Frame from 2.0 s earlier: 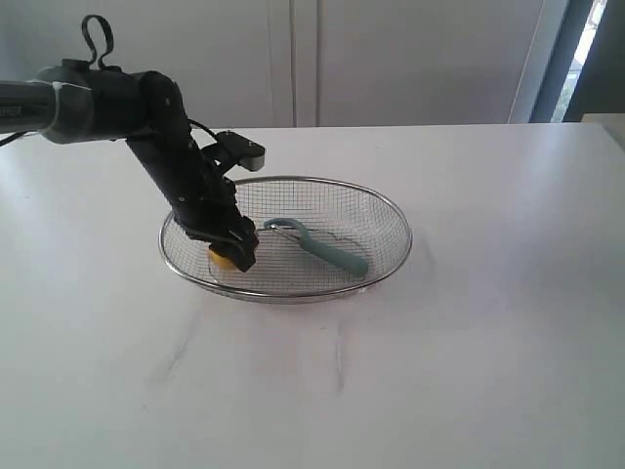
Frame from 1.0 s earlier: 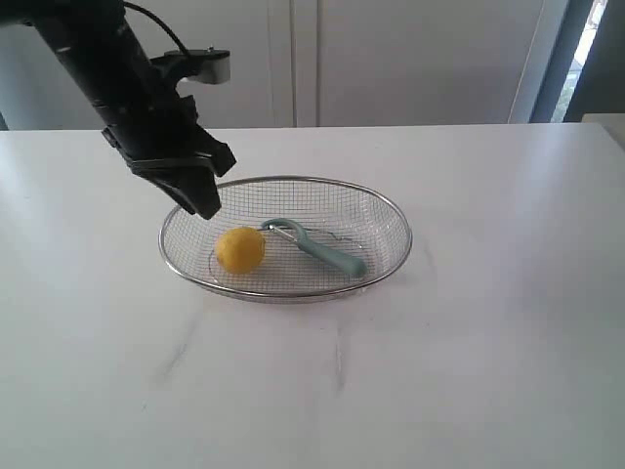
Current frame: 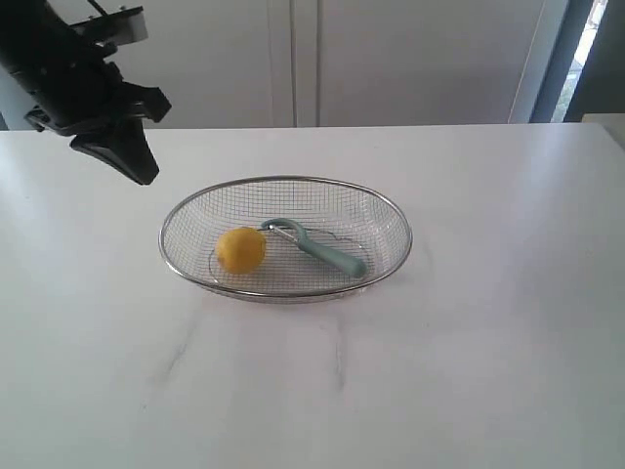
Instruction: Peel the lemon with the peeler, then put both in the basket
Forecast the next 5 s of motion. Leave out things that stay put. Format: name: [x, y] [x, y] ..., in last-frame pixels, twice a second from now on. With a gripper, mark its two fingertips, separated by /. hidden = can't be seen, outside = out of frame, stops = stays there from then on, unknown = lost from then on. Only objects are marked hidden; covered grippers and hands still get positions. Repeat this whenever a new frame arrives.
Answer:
robot's left gripper: [151, 179]/[155, 179] [131, 166]/[134, 166] [125, 167]/[129, 167] [105, 125]/[108, 125] [84, 183]/[88, 183] [34, 196]/[38, 196] [20, 199]/[24, 199] outside outside outside outside

